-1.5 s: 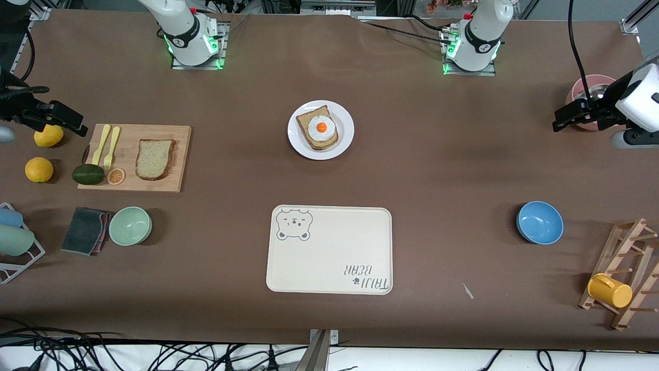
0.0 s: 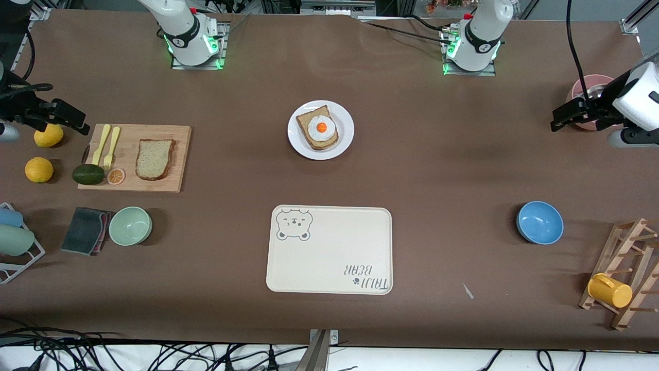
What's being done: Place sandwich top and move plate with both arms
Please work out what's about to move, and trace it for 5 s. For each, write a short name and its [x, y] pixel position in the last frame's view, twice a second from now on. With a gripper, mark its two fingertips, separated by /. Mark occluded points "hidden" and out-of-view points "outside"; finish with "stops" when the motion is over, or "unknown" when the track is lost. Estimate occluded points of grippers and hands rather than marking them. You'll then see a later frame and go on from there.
robot's left gripper: [553, 126]/[595, 126] [557, 126]/[600, 125] [562, 127]/[605, 125] [562, 131]/[606, 129] [556, 132]/[599, 131] [514, 141]/[549, 142] [500, 146]/[528, 149] [481, 150]/[506, 154] [455, 145]/[477, 152] [423, 146]/[442, 153] [393, 146]/[409, 152]
robot's right gripper: [47, 128]/[86, 131] [47, 128]/[86, 131] [47, 128]/[86, 131] [61, 124]/[99, 126] [100, 152]/[133, 155] [130, 161]/[159, 170] [148, 167]/[171, 176] [153, 168]/[170, 174] [160, 170]/[163, 172] [163, 168]/[165, 169] [212, 156]/[214, 157]

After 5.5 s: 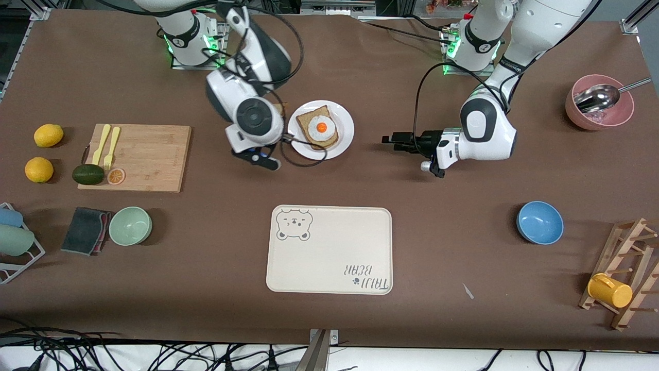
plain bread slice: [266, 120] hidden hidden hidden [321, 130] stops
robot's left gripper: [382, 140]/[393, 147] [373, 136]/[383, 145] [371, 135]/[381, 145] [363, 132]/[374, 142] [357, 134]/[364, 142] [352, 131]/[358, 138] [347, 128]/[353, 135] [343, 125]/[350, 132] [342, 127]/[348, 133] stops
robot's right gripper: [271, 134]/[273, 135] [316, 135]/[318, 136] [326, 138]/[328, 138] [319, 135]/[333, 141] [301, 139]/[326, 152] [241, 156]/[271, 167] [179, 175]/[213, 178] [104, 179]/[141, 179] [50, 151]/[90, 153] [53, 134]/[93, 135] [53, 134]/[93, 136]

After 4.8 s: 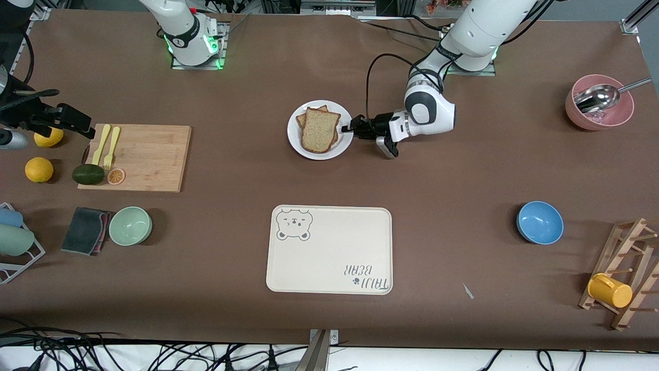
plain bread slice: [321, 130] [320, 132] [320, 140] [320, 151] [326, 180] [326, 208] [326, 230] [327, 238] [327, 241] [327, 245] [327, 248]
white plate: [320, 130] [320, 131] [319, 138] [319, 148] [324, 178] [325, 204] [325, 225] [326, 234] [327, 237] [327, 241] [326, 244]
toast with fried egg: [318, 128] [317, 129] [316, 136] [315, 145] [318, 172] [319, 199] [320, 219] [321, 229] [321, 233] [321, 236] [321, 239]
robot's left gripper: [341, 129]/[344, 133] [343, 132]/[344, 133] [343, 137]/[343, 137] [344, 147]/[344, 147] [351, 172]/[351, 173] [355, 195]/[356, 195] [350, 221]/[351, 221] [351, 226]/[352, 226] [351, 230]/[352, 230] [350, 234]/[351, 234] [348, 236]/[352, 236]

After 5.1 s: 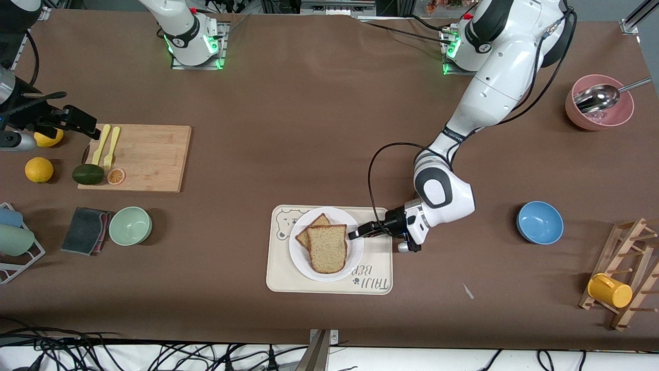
robot's left gripper: [348, 237]/[353, 237] [350, 241]/[357, 242] [356, 241]/[363, 242] [369, 235]/[379, 236] [394, 226]/[410, 227] [427, 230]/[444, 232] [446, 232]/[471, 235] [478, 205]/[509, 208] [504, 152]/[541, 154] [529, 100]/[569, 101] [550, 93]/[592, 91]

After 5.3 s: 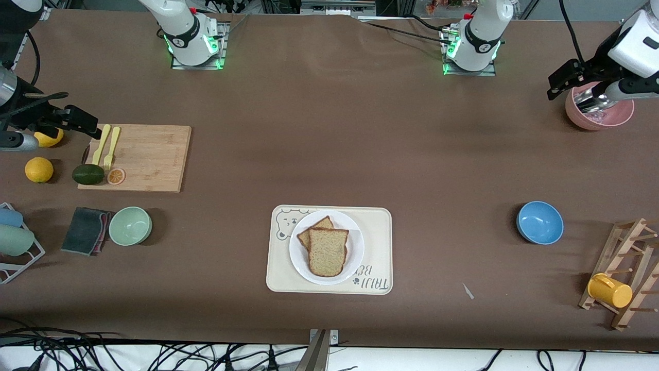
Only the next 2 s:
robot's left gripper: [550, 96]/[591, 94] [548, 124]/[588, 122] [556, 150]/[596, 149] [559, 153]/[599, 152] [555, 149]/[596, 149]

